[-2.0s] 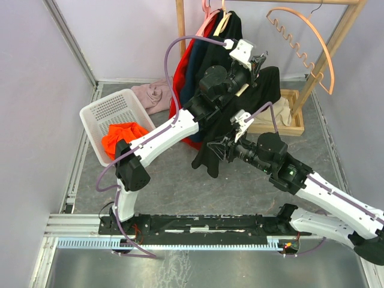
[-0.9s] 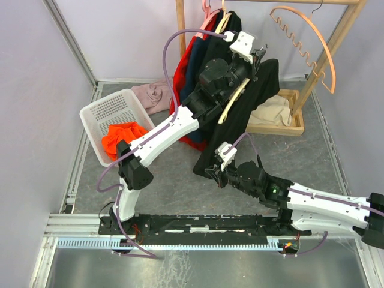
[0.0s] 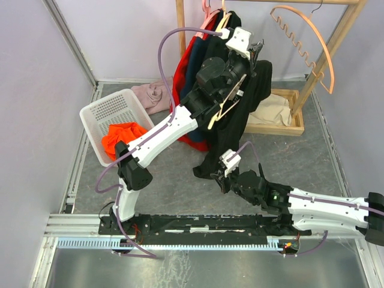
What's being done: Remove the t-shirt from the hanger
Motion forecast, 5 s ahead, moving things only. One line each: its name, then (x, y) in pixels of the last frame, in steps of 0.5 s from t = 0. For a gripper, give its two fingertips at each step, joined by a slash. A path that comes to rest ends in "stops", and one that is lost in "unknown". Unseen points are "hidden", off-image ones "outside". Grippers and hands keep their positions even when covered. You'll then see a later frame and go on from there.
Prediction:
black printed t-shirt: (236, 116) (232, 129) (233, 135) (232, 141) (233, 138) (233, 138) (233, 141) (234, 138) stops
cream hanger: (236, 94) (231, 111) (241, 121) (250, 123) (254, 119) (255, 124) (254, 131) (258, 124) stops
robot's left gripper: (261, 44)/(261, 44) (254, 66)/(254, 66) (260, 72)/(260, 72) (266, 71)/(266, 71) (266, 68)/(266, 68) (266, 79)/(266, 79) (270, 82)/(270, 82) (273, 70)/(273, 70) (268, 68)/(268, 68) (268, 71)/(268, 71) (266, 77)/(266, 77)
robot's right gripper: (211, 174)/(211, 174) (228, 166)/(235, 162) (235, 155)/(246, 149) (249, 148)/(263, 141) (243, 146)/(258, 139) (258, 140)/(271, 138) (260, 142)/(272, 139) (256, 146)/(269, 141) (256, 147)/(270, 141) (248, 146)/(262, 140) (258, 140)/(272, 138)

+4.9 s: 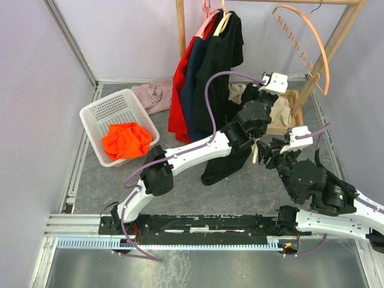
cream hanger: (257, 122) (257, 122) (257, 121) (257, 120) (257, 118) (259, 119) (260, 119) (260, 119) (261, 119) (263, 118) (265, 117)
robot's left gripper: (266, 77)/(266, 77) (267, 76)/(267, 76) (269, 69)/(269, 69) (266, 70)/(266, 70) (266, 71)/(266, 71) (266, 76)/(266, 76) (266, 77)/(266, 77) (269, 79)/(269, 79) (269, 81)/(269, 81) (265, 78)/(274, 80) (249, 79)/(269, 85)
robot's right gripper: (257, 140)/(271, 138) (259, 141)/(274, 139) (252, 144)/(265, 140) (254, 144)/(267, 140) (245, 147)/(258, 142) (251, 142)/(263, 140) (260, 139)/(268, 138) (261, 140)/(269, 139) (265, 139)/(267, 139) (268, 138)/(269, 138) (272, 138)/(273, 138)

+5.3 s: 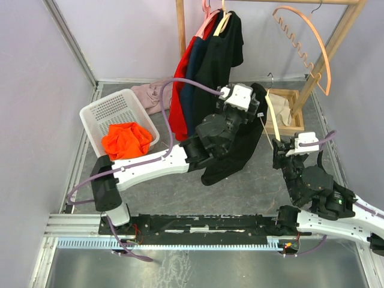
black printed t-shirt: (234, 138) (233, 138) (232, 137) (233, 135) (235, 133) (233, 129) (232, 132) (232, 139) (232, 143) (230, 143) (227, 145)
cream hanger: (266, 115) (262, 115) (263, 112) (266, 109) (269, 108) (269, 105) (272, 100) (273, 86) (277, 71) (284, 60) (268, 58)
robot's left gripper: (235, 87)/(255, 94) (232, 90)/(248, 98) (241, 98)/(255, 107) (251, 94)/(255, 97) (255, 81)/(255, 81) (238, 72)/(238, 72) (239, 79)/(239, 79) (237, 108)/(237, 108) (240, 118)/(240, 118) (232, 134)/(232, 134) (221, 139)/(221, 139)
robot's right gripper: (275, 138)/(276, 138) (271, 139)/(272, 139) (273, 137)/(274, 136) (274, 135)/(275, 135) (279, 134)/(280, 134) (282, 133)/(283, 133) (286, 130)/(288, 129) (283, 116)/(284, 116) (281, 101)/(283, 101) (284, 88)/(285, 88) (270, 82)/(271, 81)

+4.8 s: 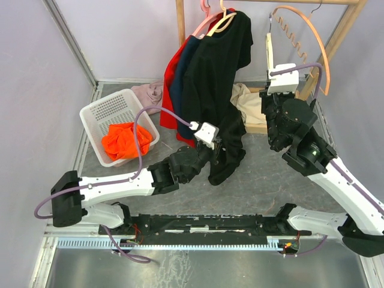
black printed t-shirt: (227, 145) (227, 145) (226, 146) (226, 146) (226, 146) (223, 149) (219, 152) (216, 162) (221, 172) (228, 176) (230, 177)
cream hanger: (270, 60) (263, 53) (263, 48) (269, 40) (275, 36) (278, 36) (272, 38) (273, 42) stops
robot's left gripper: (223, 138)/(223, 138) (218, 143)/(218, 143) (217, 141)/(217, 141) (217, 141)/(217, 141) (218, 141)/(218, 141) (215, 142)/(215, 142) (216, 141)/(216, 141) (216, 133)/(216, 133) (220, 146)/(226, 150) (214, 155)/(232, 166) (213, 162)/(231, 173)
robot's right gripper: (272, 84)/(273, 84) (269, 76)/(270, 76) (272, 73)/(273, 73) (276, 65)/(277, 65) (282, 59)/(283, 59) (282, 59)/(283, 59) (276, 66)/(298, 66) (284, 83)/(310, 85) (278, 116)/(301, 117) (273, 129)/(296, 130) (273, 131)/(295, 131)

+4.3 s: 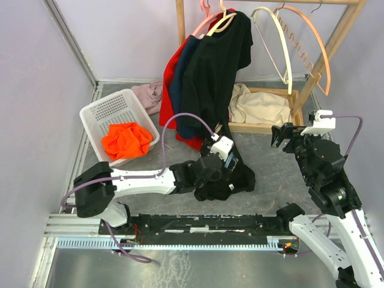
black printed t-shirt: (228, 175) (229, 177) (230, 178) (231, 181) (232, 184) (230, 186) (219, 180) (208, 173) (199, 168) (203, 163) (207, 161)
robot's left gripper: (214, 153)/(232, 163) (213, 161)/(230, 171) (218, 165)/(235, 176) (223, 166)/(237, 174) (230, 170)/(230, 170) (232, 177)/(232, 177) (210, 162)/(210, 162) (199, 157)/(199, 157) (195, 150)/(195, 150) (202, 143)/(202, 143) (205, 148)/(217, 154)

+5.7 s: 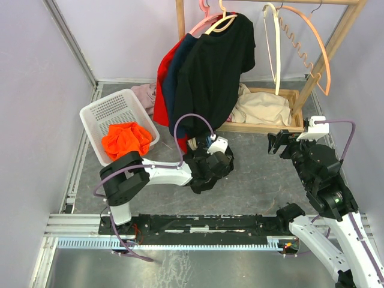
black printed t-shirt: (208, 163) (216, 169) (223, 175) (224, 176) (193, 154) (150, 139) (123, 120) (109, 121) stops
robot's left gripper: (201, 157)/(219, 165) (207, 163)/(218, 167) (231, 173)/(235, 174) (226, 175)/(230, 177) (197, 154)/(202, 156) (152, 140)/(157, 140) (126, 118)/(130, 116) (107, 119)/(125, 109) (128, 112)/(147, 105) (145, 117)/(166, 114) (151, 115)/(172, 114)
robot's right gripper: (269, 133)/(291, 133) (269, 133)/(291, 133) (270, 133)/(291, 133) (272, 133)/(294, 133) (272, 133)/(294, 133) (271, 132)/(292, 133) (268, 132)/(289, 133) (264, 132)/(284, 132) (259, 131)/(279, 130) (254, 106)/(274, 105) (250, 96)/(271, 93)

